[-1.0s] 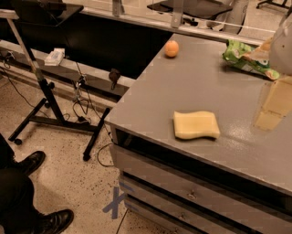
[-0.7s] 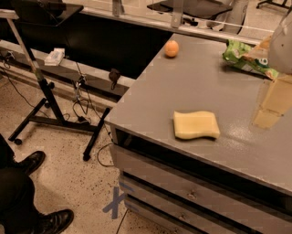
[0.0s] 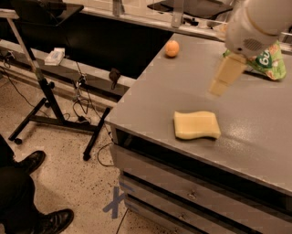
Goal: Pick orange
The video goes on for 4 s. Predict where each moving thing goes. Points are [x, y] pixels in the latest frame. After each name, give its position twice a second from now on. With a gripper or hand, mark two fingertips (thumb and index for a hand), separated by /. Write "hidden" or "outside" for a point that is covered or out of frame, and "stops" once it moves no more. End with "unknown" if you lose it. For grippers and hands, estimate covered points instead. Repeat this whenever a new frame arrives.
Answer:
robot gripper: [212, 97]/[216, 31] [181, 79]/[191, 30] [164, 67]/[179, 30] [162, 61]/[177, 33] [159, 56]/[175, 34] [159, 52]/[172, 38] [160, 49]/[168, 44] stops
human hand: outside [12, 60]/[31, 63] [24, 61]/[41, 64] [23, 61]/[40, 63] [12, 61]/[30, 63] [5, 59]/[19, 62] outside outside outside

